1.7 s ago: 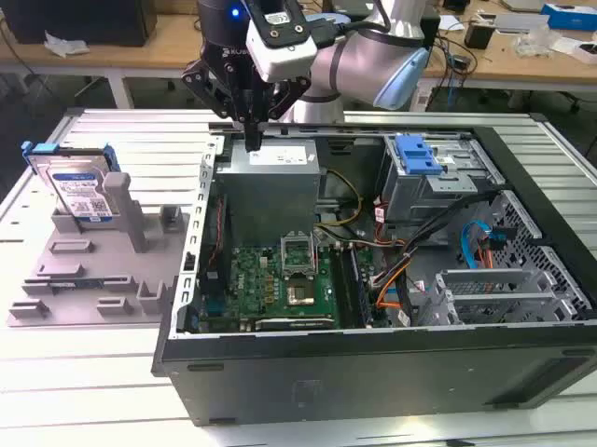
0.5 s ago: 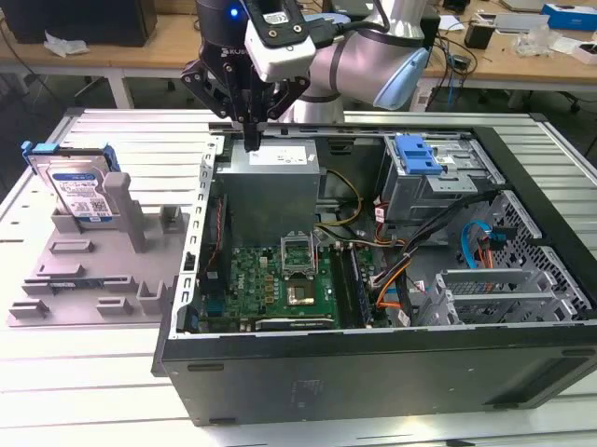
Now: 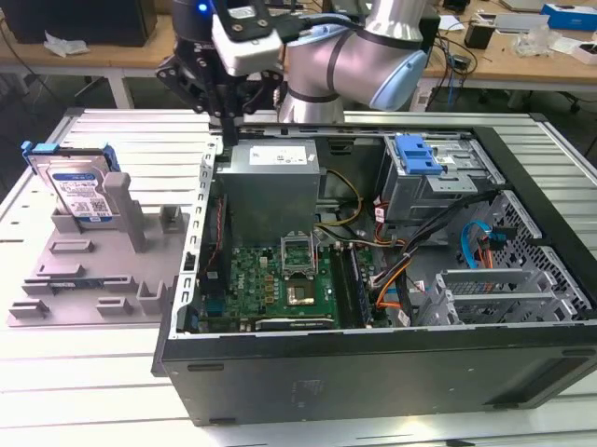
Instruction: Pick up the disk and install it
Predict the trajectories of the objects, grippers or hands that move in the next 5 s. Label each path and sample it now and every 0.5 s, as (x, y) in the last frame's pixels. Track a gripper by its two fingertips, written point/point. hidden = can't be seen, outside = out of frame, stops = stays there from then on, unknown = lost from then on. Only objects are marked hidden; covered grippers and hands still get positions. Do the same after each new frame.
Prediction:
black two-finger gripper: (228, 146)/(234, 144) (200, 141)/(206, 139) (174, 136)/(181, 134) (151, 132)/(158, 130) (132, 131)/(138, 129) (112, 129)/(118, 128) (90, 129)/(96, 127) (77, 123)/(83, 121) (71, 121)/(78, 119) stops

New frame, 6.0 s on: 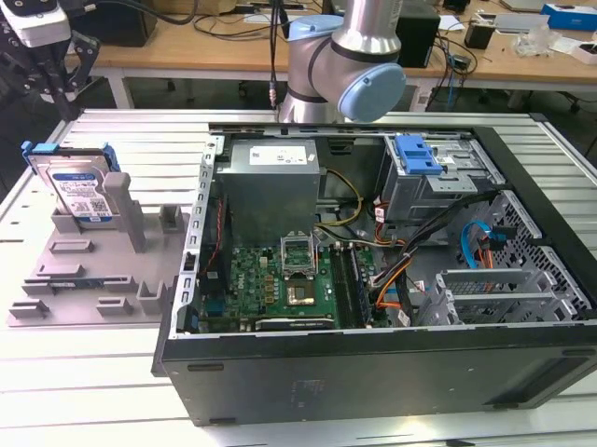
black two-finger gripper: (67, 121)/(75, 118) (61, 123)/(77, 117) (56, 124)/(79, 116) (50, 126)/(81, 115) (47, 127)/(82, 115) (47, 128)/(81, 115) (48, 128)/(79, 115) (49, 129)/(78, 115) stops

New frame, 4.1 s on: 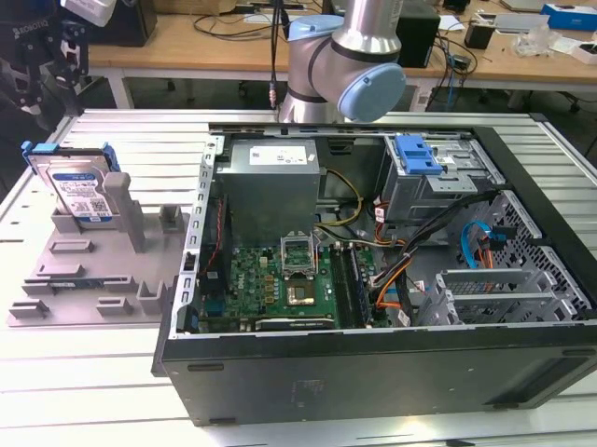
black two-finger gripper: (49, 129)/(76, 115) (51, 130)/(75, 115) (52, 131)/(73, 115) (53, 131)/(71, 115) (54, 132)/(69, 115) (54, 132)/(67, 115) (51, 133)/(63, 115) (47, 135)/(59, 117) (43, 137)/(54, 118) (39, 141)/(50, 122) (37, 142)/(48, 123)

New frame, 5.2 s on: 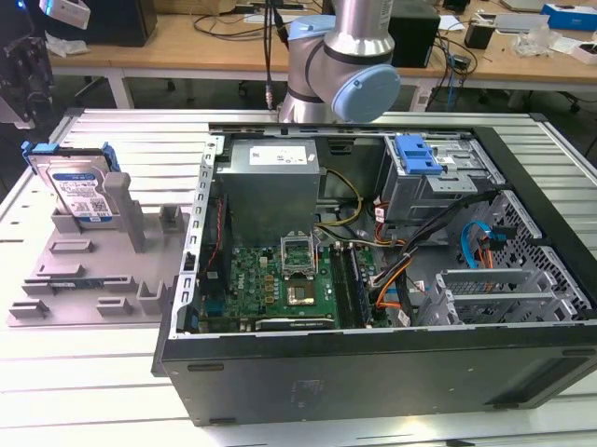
black two-finger gripper: (36, 142)/(48, 124) (36, 144)/(48, 125) (37, 145)/(48, 127) (37, 148)/(49, 129) (38, 150)/(49, 131) (39, 152)/(50, 134) (39, 154)/(51, 136) (40, 157)/(51, 138) (41, 159)/(52, 140) (42, 162)/(53, 143) (42, 164)/(53, 146)

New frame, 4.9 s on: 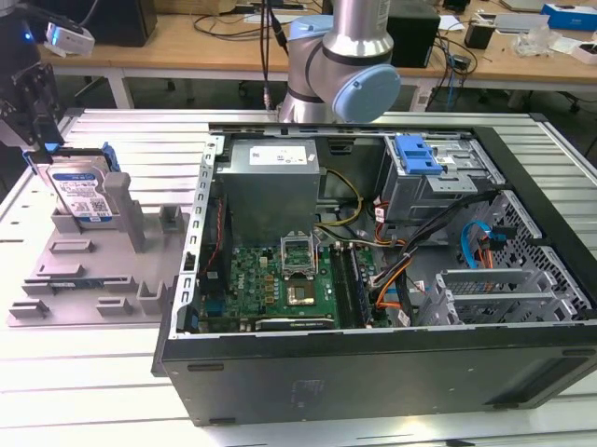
black two-finger gripper: (42, 164)/(53, 145) (43, 165)/(54, 147) (43, 166)/(54, 148) (44, 168)/(55, 149) (44, 168)/(55, 150) (44, 169)/(56, 150) (45, 170)/(57, 152) (47, 172)/(58, 153) stops

